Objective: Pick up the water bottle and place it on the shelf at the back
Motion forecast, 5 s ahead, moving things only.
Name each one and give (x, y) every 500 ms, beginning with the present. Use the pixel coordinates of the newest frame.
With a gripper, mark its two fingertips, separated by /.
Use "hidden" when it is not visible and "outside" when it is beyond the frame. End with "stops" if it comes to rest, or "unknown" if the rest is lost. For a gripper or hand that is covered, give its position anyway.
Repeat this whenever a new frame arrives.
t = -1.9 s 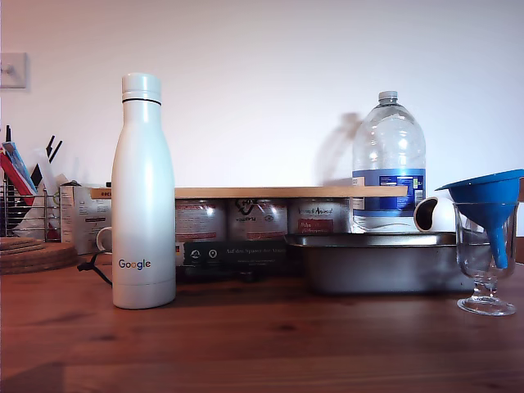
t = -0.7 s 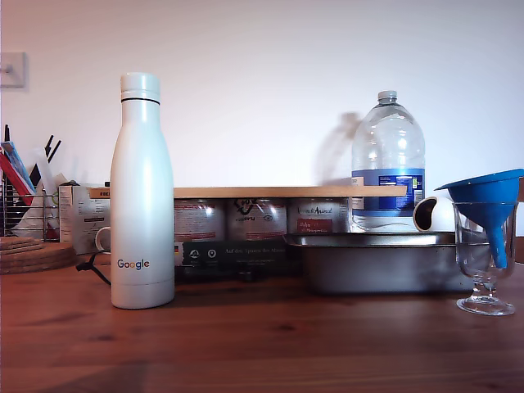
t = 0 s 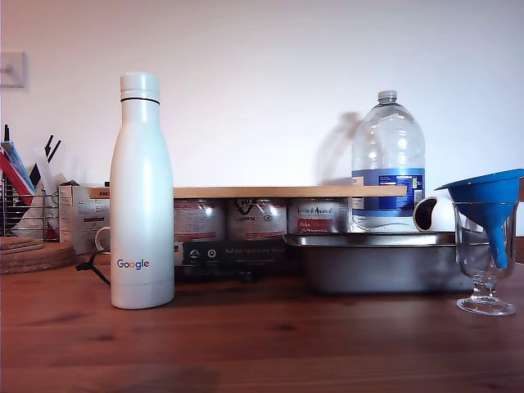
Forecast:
black robot gripper: outside outside (34, 129)/(32, 129) (58, 154)/(54, 155) (83, 179)/(76, 180) (122, 192)/(101, 194) (144, 213)/(121, 214) (150, 215)/(127, 216) (157, 217)/(133, 217) (165, 223)/(140, 222) (173, 229)/(148, 227)

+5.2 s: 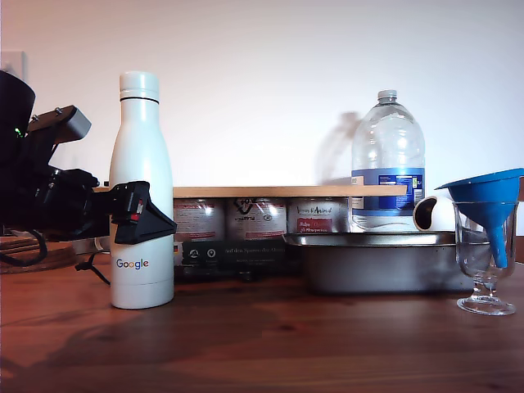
white Google water bottle: (142, 195) (142, 195) (142, 195) (140, 187) (139, 178) (141, 159) (153, 131) (165, 102) (176, 75) (194, 72) (211, 75)
black robot gripper: (176, 228)/(151, 226) (179, 228)/(155, 225) (178, 228)/(157, 226) (176, 222)/(156, 220) (175, 214)/(154, 212) (177, 196)/(155, 197) (187, 168)/(165, 173) (199, 136)/(177, 143) (209, 104)/(188, 113) (223, 103)/(203, 112) (237, 108)/(219, 115)

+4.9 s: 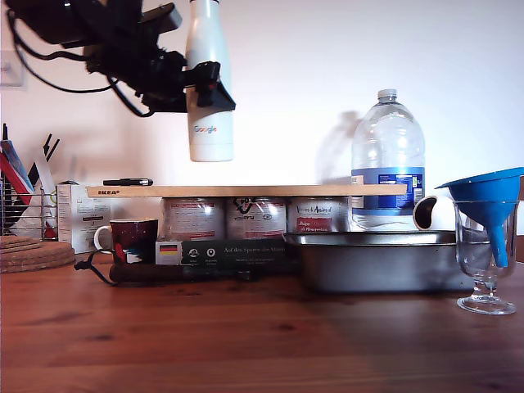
white Google water bottle: (209, 72) (216, 89) (217, 102) stops
black robot gripper: (235, 106)/(216, 113) (241, 120)/(224, 127) (242, 133)/(225, 138) (242, 133)/(225, 138) (242, 133)/(225, 138) (243, 131)/(225, 137) (244, 128)/(224, 134) (244, 129)/(225, 136) (247, 130)/(228, 135) (246, 131)/(227, 137) (246, 125)/(226, 132)

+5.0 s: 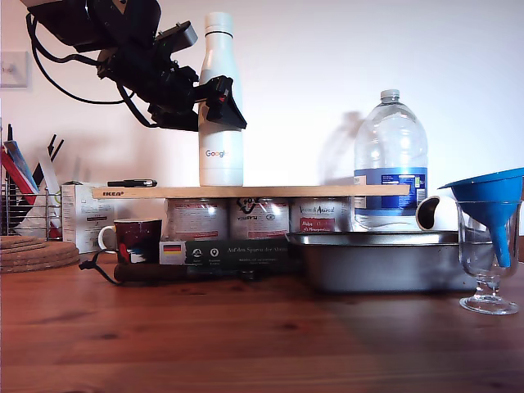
black robot gripper: (246, 125)/(226, 132) (243, 128)/(222, 135) (243, 125)/(221, 133) (242, 119)/(219, 128) (241, 116)/(217, 125) (237, 109)/(213, 119) (233, 94)/(207, 106) (229, 96)/(203, 108) (217, 78)/(191, 92) (204, 50)/(177, 67) (194, 32)/(167, 54)

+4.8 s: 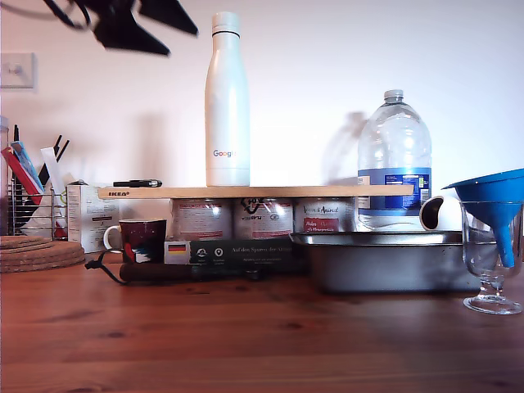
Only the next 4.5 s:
black robot gripper: (197, 32)/(169, 52) (189, 32)/(163, 56) (183, 41)/(169, 55) (166, 35)/(165, 38) (156, 5)/(155, 7) (125, 34)/(123, 36) (94, 57)/(91, 59) (55, 76)/(53, 78) outside outside

